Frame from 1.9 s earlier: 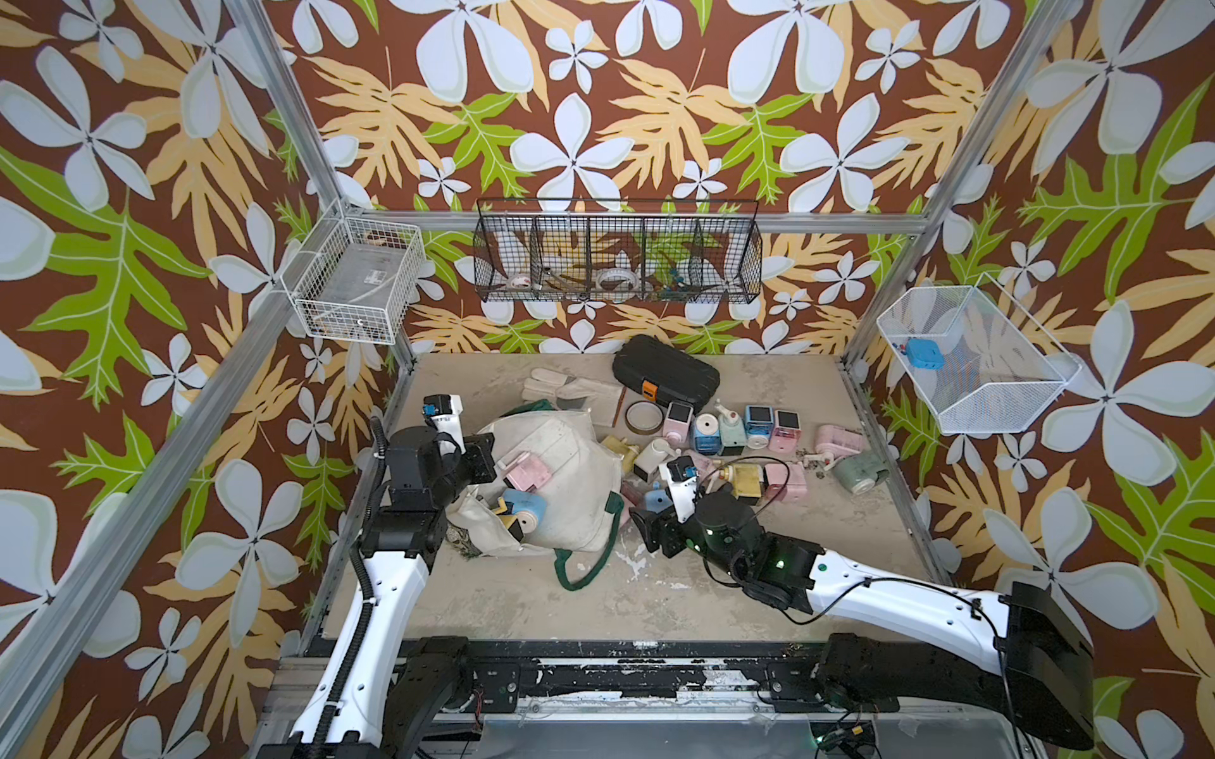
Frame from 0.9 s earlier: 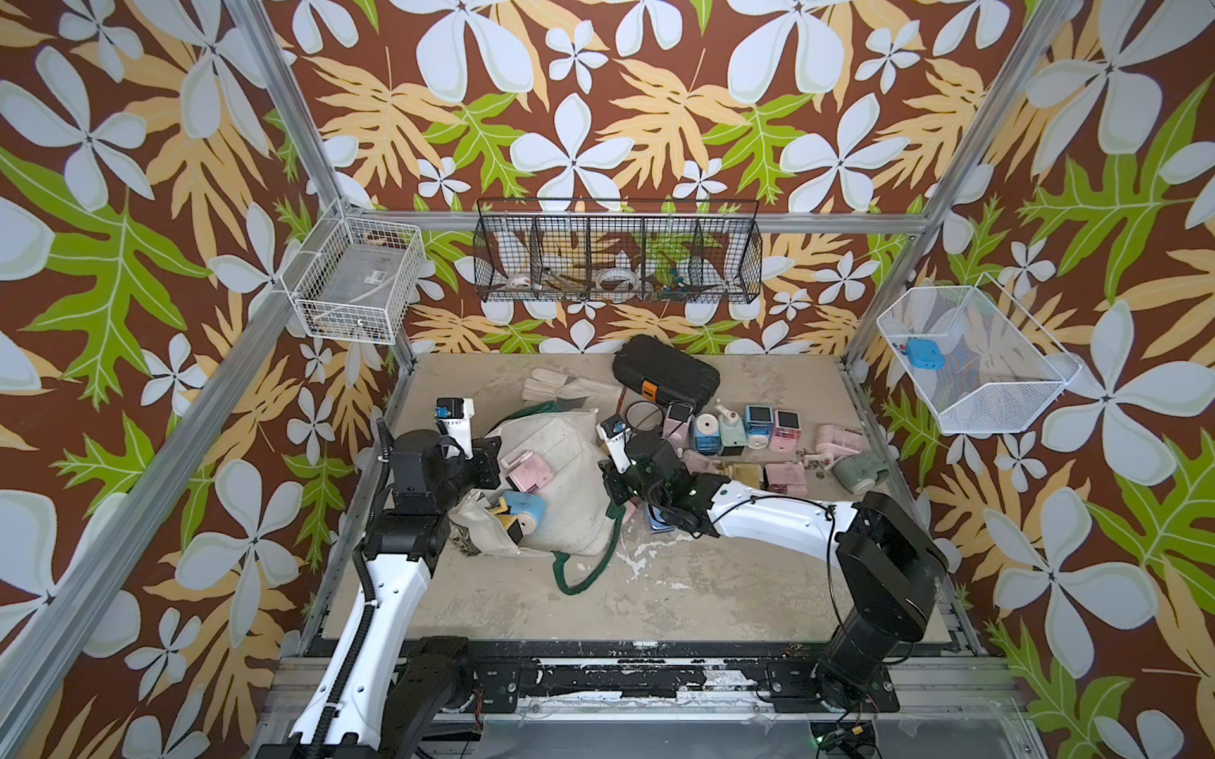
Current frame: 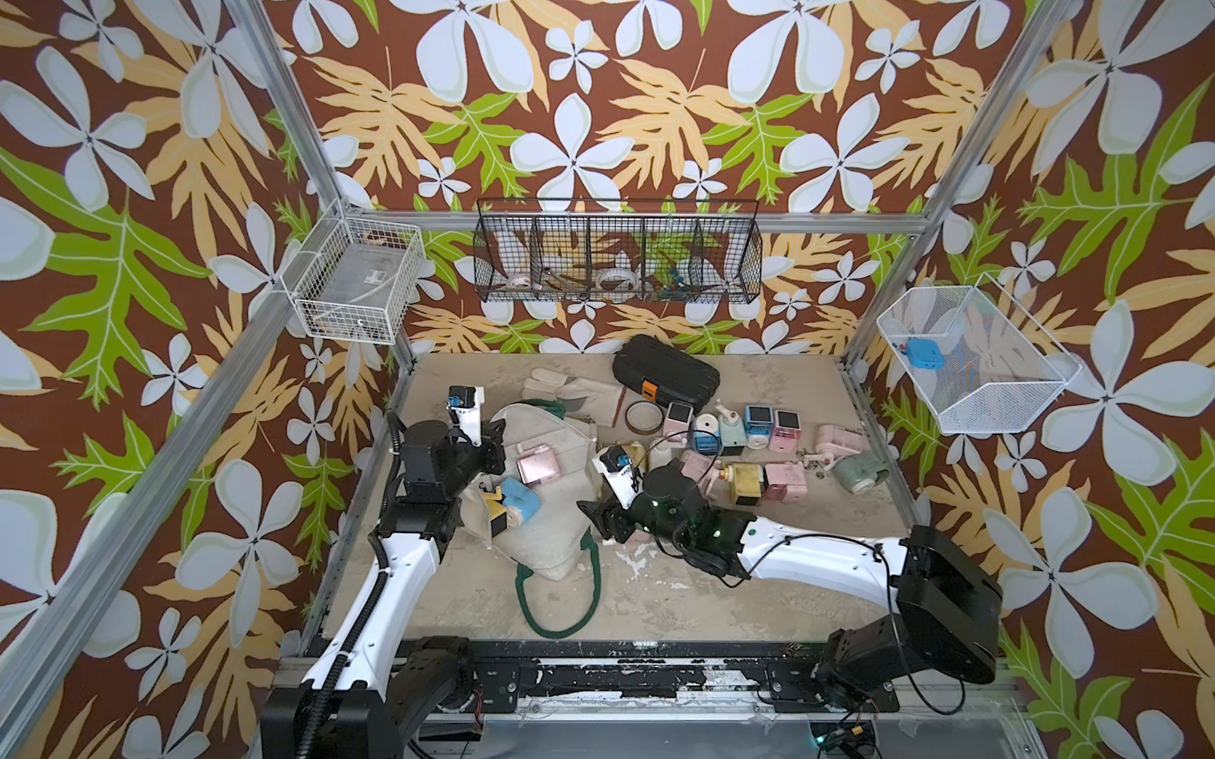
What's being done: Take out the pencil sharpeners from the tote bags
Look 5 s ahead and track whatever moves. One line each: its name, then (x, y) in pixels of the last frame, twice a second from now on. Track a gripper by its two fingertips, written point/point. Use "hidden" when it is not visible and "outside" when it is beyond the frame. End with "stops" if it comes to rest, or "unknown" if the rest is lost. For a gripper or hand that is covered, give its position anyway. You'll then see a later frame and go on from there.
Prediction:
round light blue pencil sharpener: (516, 499) (520, 504) (519, 506) (518, 509) (516, 510) (518, 510) (520, 507) (526, 503) (553, 506) (632, 500) (698, 494)
right gripper: (577, 503)/(596, 495) (525, 530)/(544, 514) (514, 530)/(534, 511) (509, 527)/(530, 506) (504, 523)/(526, 501) (494, 520)/(520, 499) (501, 517)/(524, 496) (509, 512)/(532, 491) (539, 526)/(560, 498) (614, 516)/(644, 491) (680, 499)/(711, 486)

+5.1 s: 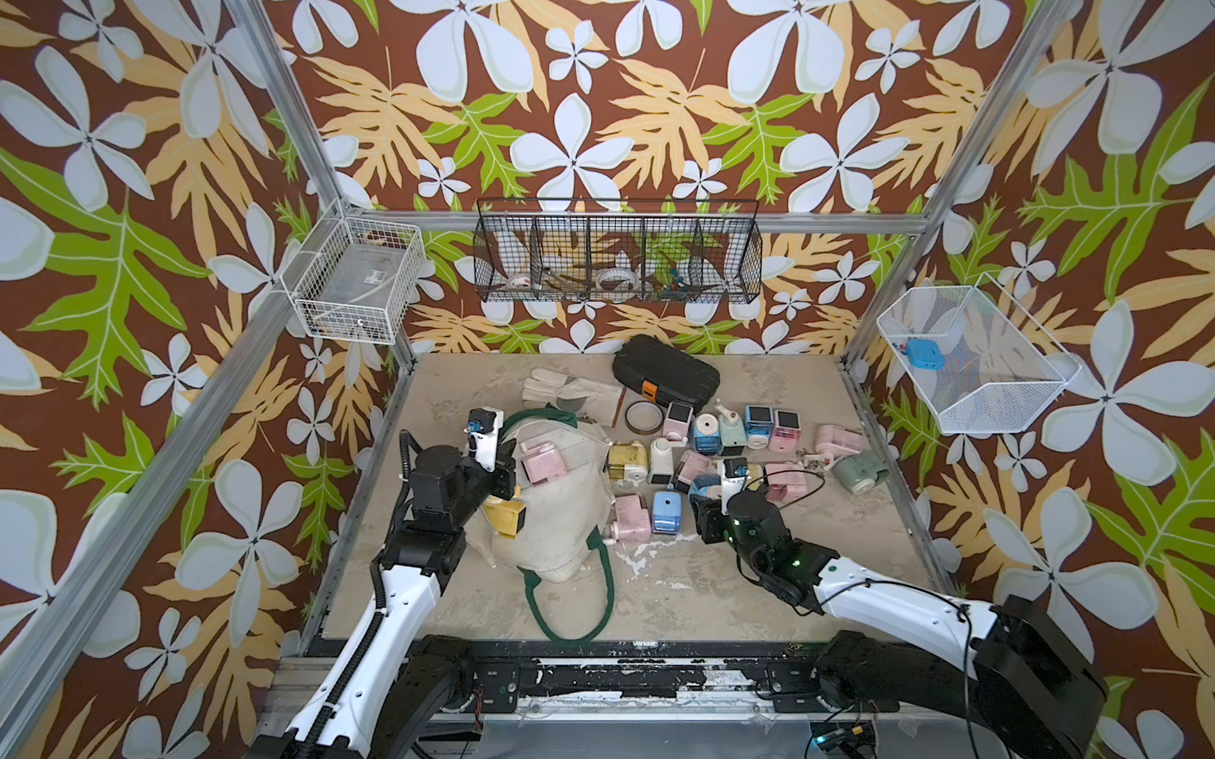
pink pencil sharpener: (543, 463) (543, 463) (543, 463) (543, 463) (543, 463) (543, 463) (543, 463) (539, 463) (535, 464) (531, 465) (536, 486)
right gripper: (689, 497)/(720, 486) (685, 504)/(714, 497) (672, 504)/(703, 498) (632, 511)/(668, 500) (577, 540)/(606, 521) (540, 548)/(562, 524) (511, 512)/(533, 487) (509, 499)/(531, 474) (514, 494)/(535, 469) (519, 489)/(538, 464) (524, 504)/(546, 480)

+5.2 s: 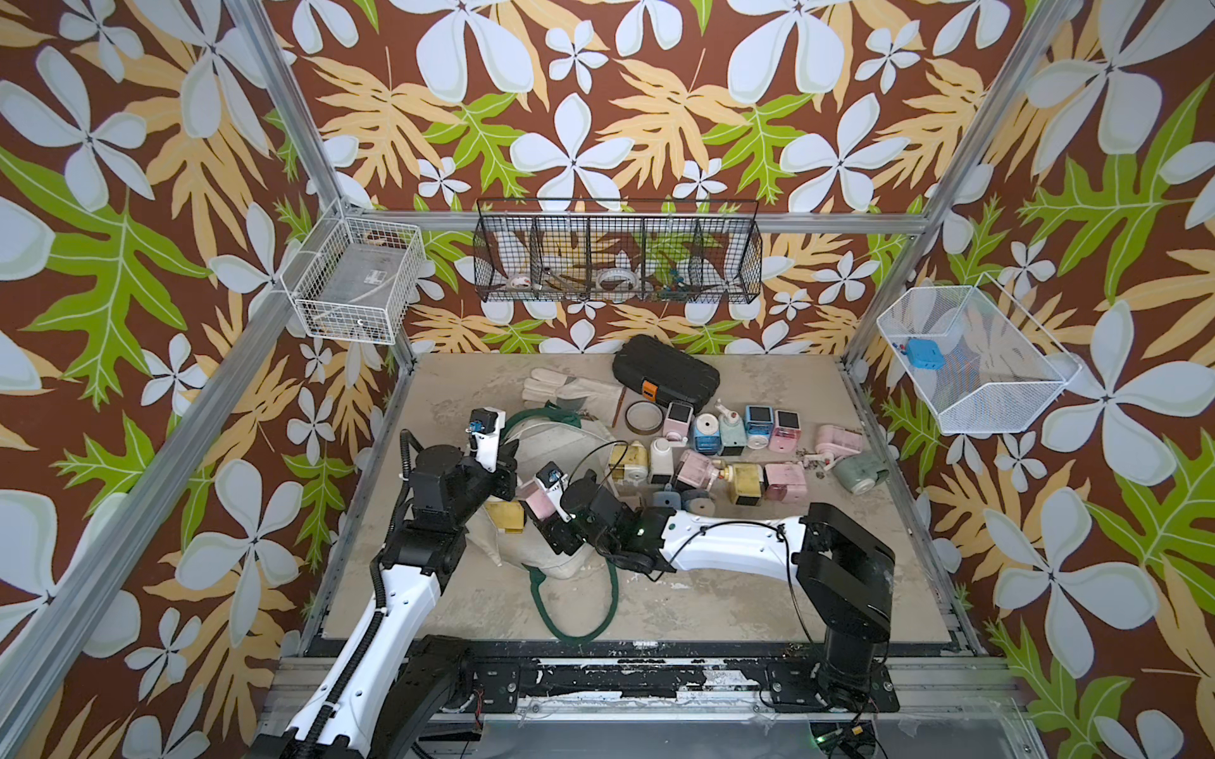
pink pencil sharpener: (539, 499) (595, 509) (694, 490) (735, 492) (740, 503) hidden hidden hidden (735, 509) (735, 509) hidden
right gripper: (526, 514)/(551, 490) (575, 516)/(609, 498) (675, 495)/(711, 485) (718, 513)/(750, 496) (719, 518)/(752, 503) (712, 515)/(747, 502) (692, 519)/(730, 505) (631, 546)/(663, 527) (568, 558)/(593, 536) (514, 535)/(536, 513) (500, 529)/(525, 504)

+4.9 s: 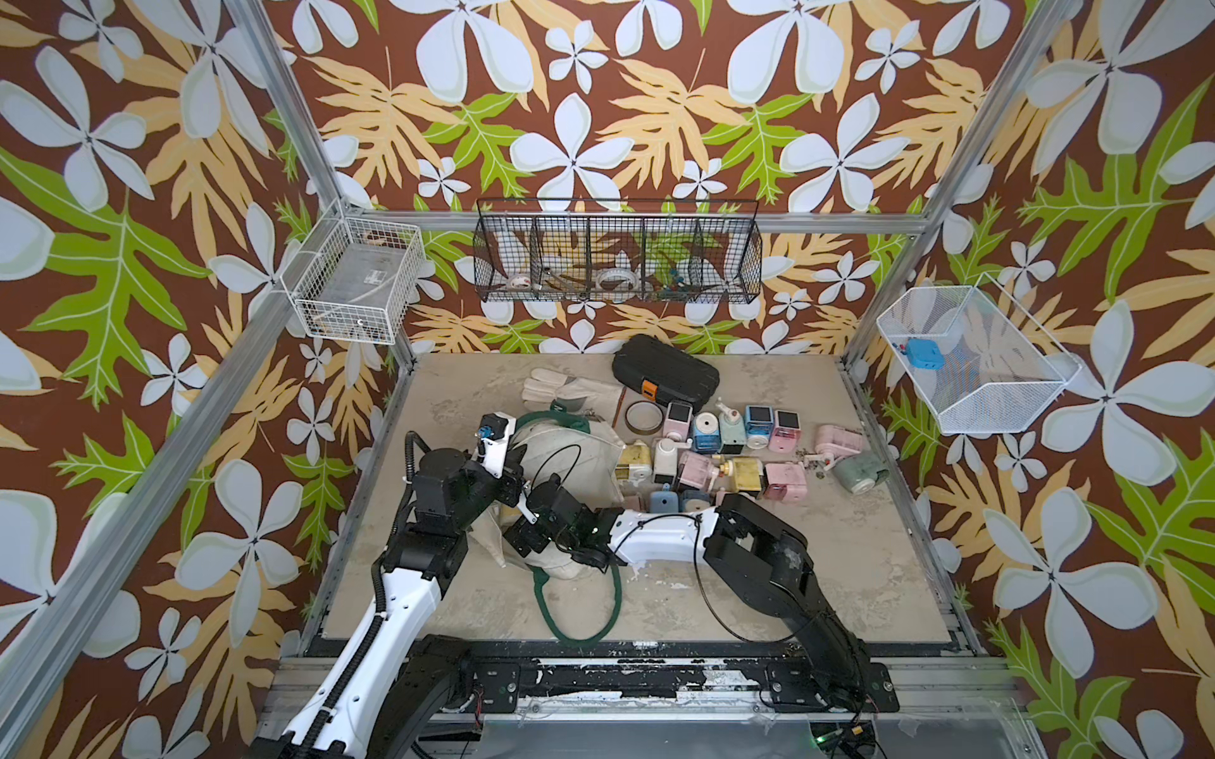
yellow pencil sharpener: (516, 514) (516, 514) (524, 516) (545, 520) (560, 526) (611, 529) (752, 503) (767, 514) (771, 520) stops
right gripper: (501, 531)/(526, 505) (497, 524)/(522, 503) (507, 529)/(532, 507) (530, 537)/(552, 510) (539, 543)/(570, 516) (589, 546)/(623, 520) (731, 501)/(767, 495) (747, 513)/(779, 502) (751, 510)/(783, 499) (747, 497)/(782, 489) (743, 484)/(781, 479)

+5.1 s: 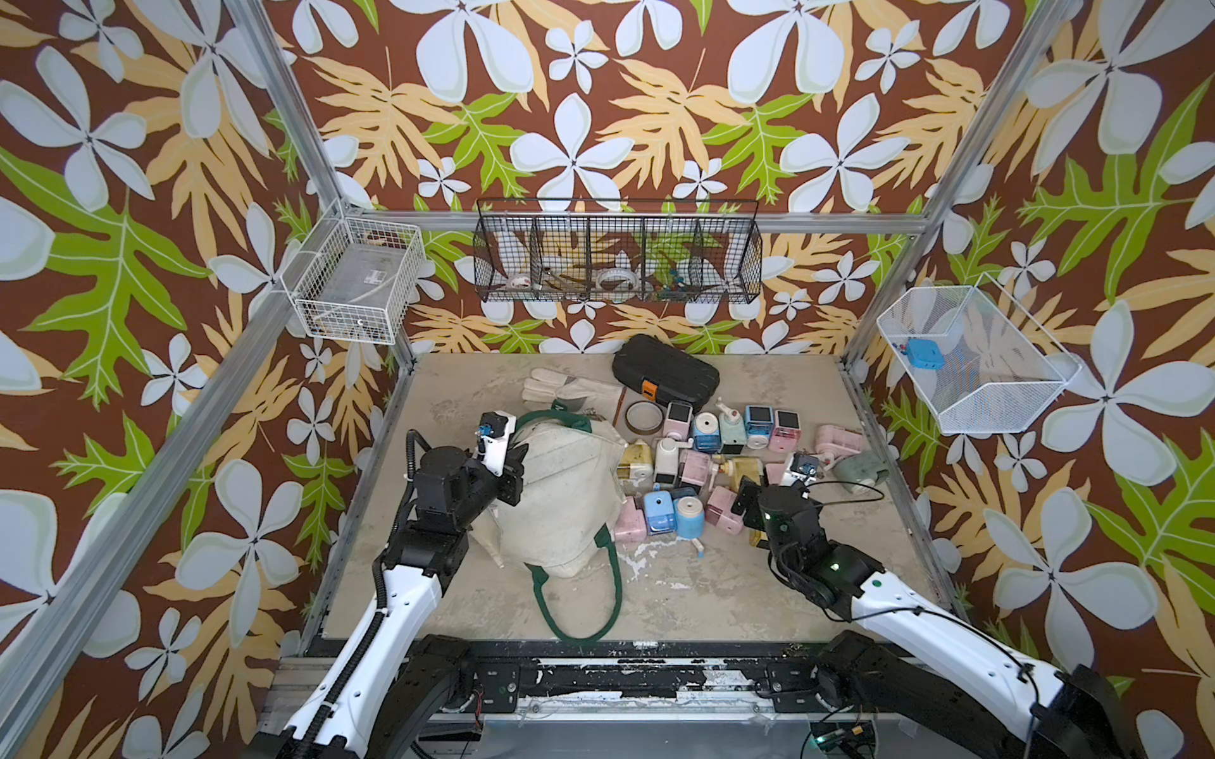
right gripper: (742, 480)/(780, 476) (626, 543)/(657, 520) (541, 552)/(568, 528) (514, 545)/(538, 520) (514, 542)/(534, 515) (513, 519)/(530, 493) (513, 511)/(530, 488) (514, 503)/(531, 483) (517, 506)/(534, 485) (528, 532)/(551, 508) (584, 532)/(615, 510)

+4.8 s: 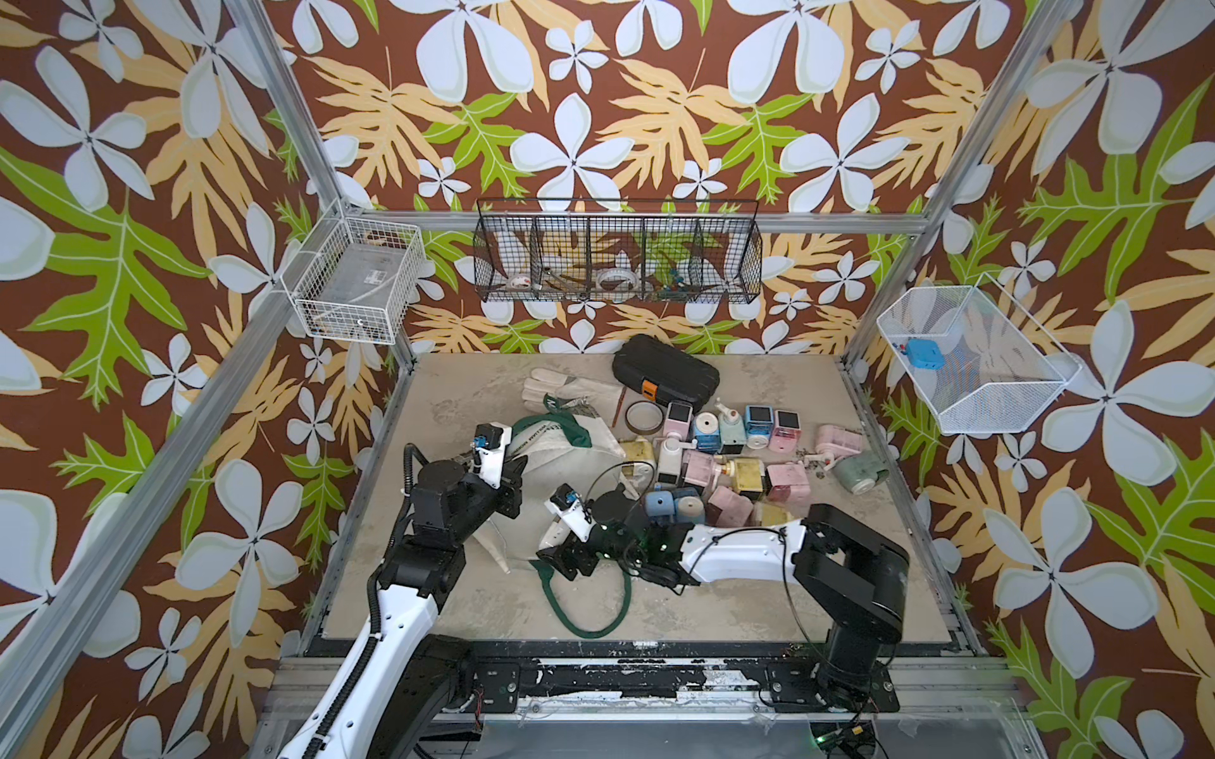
cream tote bag with green handles: (558, 495) (558, 495) (558, 493) (558, 493) (558, 493) (557, 492) (555, 485) (552, 477) (545, 467) (537, 469) (535, 469)
white pencil sharpener: (556, 535) (678, 497) (801, 507) hidden hidden (814, 539) (814, 543) hidden hidden hidden hidden
left gripper: (524, 455)/(530, 457) (522, 455)/(528, 457) (522, 454)/(528, 455) (522, 454)/(528, 455) (522, 453)/(528, 455) (522, 452)/(528, 454) (525, 449)/(530, 451) (528, 443)/(534, 445) (529, 443)/(539, 440) (490, 471)/(515, 446) (491, 485)/(508, 465)
right gripper: (537, 552)/(566, 526) (653, 503)/(689, 488) (780, 497)/(812, 491) (787, 510)/(818, 503) (788, 513)/(818, 500) (787, 511)/(814, 491) (792, 500)/(812, 472) (785, 500)/(797, 471) (779, 502)/(789, 471) (776, 497)/(789, 469) (775, 489)/(800, 479)

